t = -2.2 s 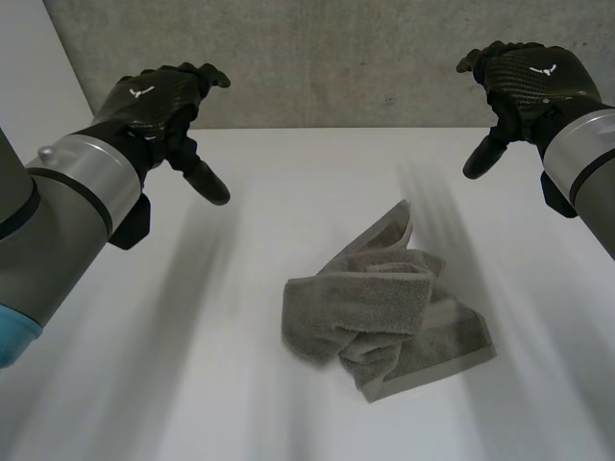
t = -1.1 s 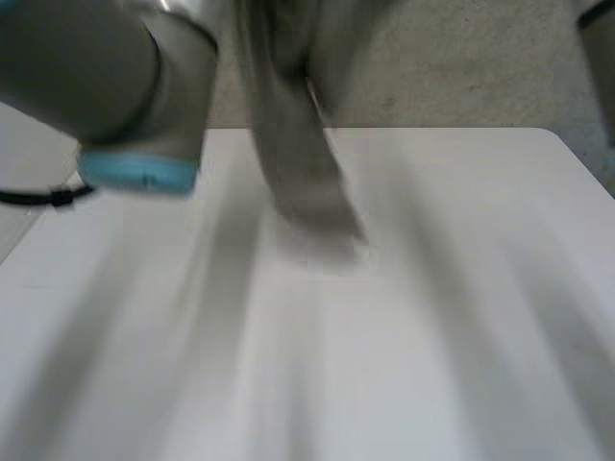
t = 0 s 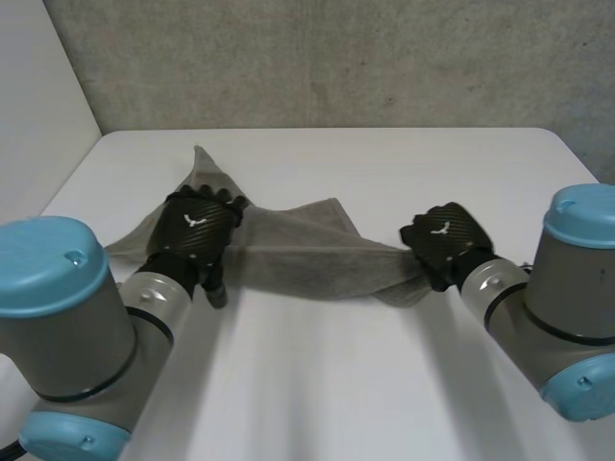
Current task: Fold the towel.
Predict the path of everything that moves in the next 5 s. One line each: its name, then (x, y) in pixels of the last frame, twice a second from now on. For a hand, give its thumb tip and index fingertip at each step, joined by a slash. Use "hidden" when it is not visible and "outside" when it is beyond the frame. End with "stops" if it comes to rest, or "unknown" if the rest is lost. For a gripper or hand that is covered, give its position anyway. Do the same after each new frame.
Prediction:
grey towel: (269, 246) (283, 245) (294, 205) (307, 166) (304, 94) (285, 122) (317, 209) (331, 234) (337, 255) (343, 237) (347, 230)
left robot hand: (218, 303)/(243, 202) (209, 307)/(225, 257) (133, 175)/(153, 125) (84, 68)/(106, 22) (130, 65)/(144, 34) (188, 238)/(201, 211) (160, 243)/(179, 210) (154, 240)/(178, 208) (177, 228)/(199, 202) (199, 209)/(222, 175) (213, 205)/(239, 129)
right robot hand: (437, 285)/(407, 242) (471, 279)/(455, 246) (524, 149)/(504, 115) (567, 46)/(543, 10) outside (421, 246)/(391, 216) (474, 246)/(438, 210) (508, 237)/(470, 201) (503, 221)/(470, 193) (483, 199)/(462, 167) (488, 192)/(459, 129)

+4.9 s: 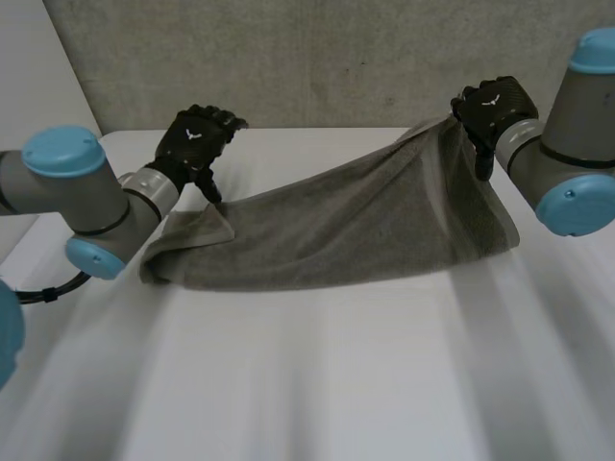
grey towel: (351, 226) (334, 245) (336, 241) (336, 238) (339, 237) (343, 235) (344, 234) (344, 234) (346, 234) (341, 240) (342, 279)
left robot hand: (217, 201)/(244, 125) (197, 224)/(220, 146) (174, 225)/(190, 155) (155, 222)/(162, 152) (153, 239)/(164, 166) (156, 258)/(173, 183) (160, 264)/(178, 196) (168, 266)/(185, 214) (178, 267)/(194, 234) (159, 250)/(172, 224) (148, 279)/(165, 226)
right robot hand: (482, 177)/(455, 111) (508, 254)/(473, 198) (507, 236)/(475, 178) (509, 228)/(479, 172) (510, 231)/(482, 175) (504, 234)/(482, 175) (507, 221)/(491, 160) (518, 233)/(500, 170) (521, 276)/(495, 230) (527, 255)/(504, 227) (575, 292)/(519, 240)

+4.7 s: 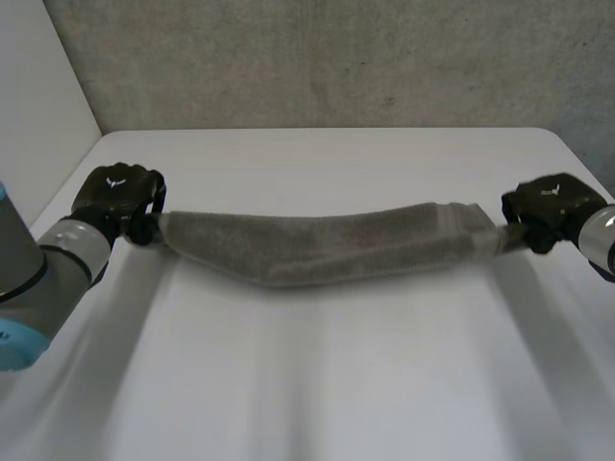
grey towel: (336, 244) (346, 303) (349, 307) (351, 309) (351, 309) (351, 309) (351, 309) (351, 309) (343, 291) (307, 126) (295, 128)
left robot hand: (144, 238)/(157, 213) (150, 306)/(171, 234) (179, 286)/(201, 215) (195, 283)/(218, 213) (202, 290)/(228, 223) (193, 284)/(216, 223) (179, 275)/(199, 221) (174, 277)/(190, 239) (152, 239)/(168, 207) outside outside
right robot hand: (534, 246)/(510, 221) (602, 323)/(526, 254) (521, 293)/(474, 238) (486, 276)/(455, 236) (481, 268)/(457, 244) (484, 269)/(461, 247) (488, 272)/(465, 248) (490, 274)/(467, 249) (502, 240)/(479, 216) outside outside

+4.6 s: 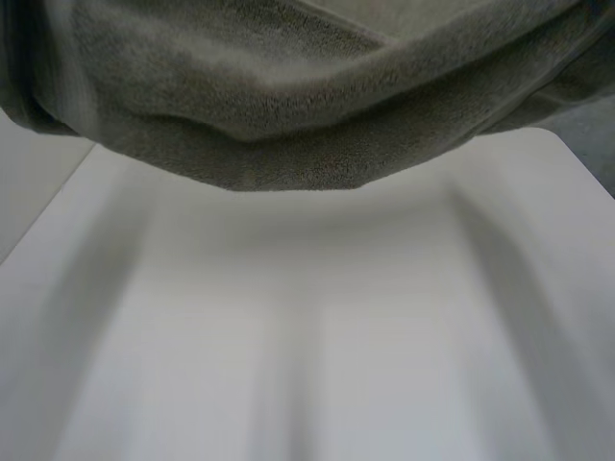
grey towel: (298, 86) (294, 138) (291, 190) (290, 226) (296, 240) (308, 227) (322, 187) (312, 220) (291, 59) (288, 134) (312, 205)
left robot hand: outside outside outside (130, 224)/(145, 199) (123, 268)/(139, 239) (97, 249)/(118, 217) (37, 156)/(67, 115) (79, 173)/(98, 148) outside (105, 134)/(116, 108) (91, 221)/(110, 195)
right robot hand: outside outside outside (457, 266)/(426, 223) (490, 305)/(458, 252) (538, 242)/(509, 195) (613, 67)/(602, 31) (550, 131)/(521, 104) outside (474, 127)/(447, 90) (545, 205)/(510, 167)

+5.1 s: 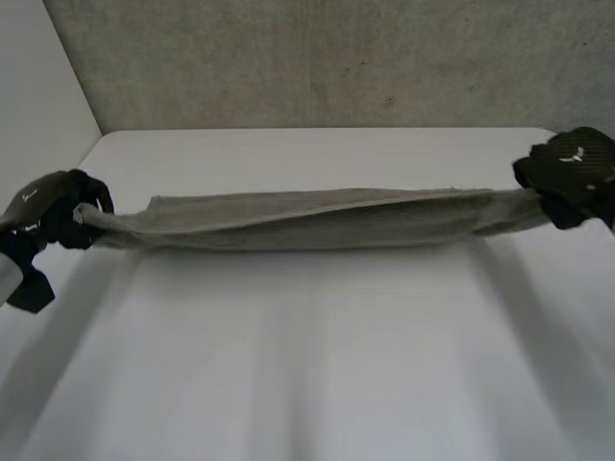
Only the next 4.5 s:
grey towel: (317, 219) (321, 229) (325, 240) (344, 247) (373, 251) (402, 256) (382, 258) (343, 260) (347, 264) (315, 265)
left robot hand: (88, 238)/(109, 212) (124, 239)/(134, 198) (160, 241)/(160, 184) (175, 250)/(173, 181) (174, 264)/(178, 186) (173, 279)/(183, 190) (180, 277)/(193, 184) (200, 269)/(216, 176) (241, 266)/(263, 177) (227, 221)/(241, 122)
right robot hand: (559, 221)/(523, 182) (530, 219)/(496, 173) (502, 218)/(468, 163) (512, 213)/(482, 162) (547, 207)/(524, 166) (583, 200)/(566, 169) (498, 215)/(474, 177) (380, 248)/(347, 198) (405, 288)/(379, 260) (274, 293)/(240, 300)

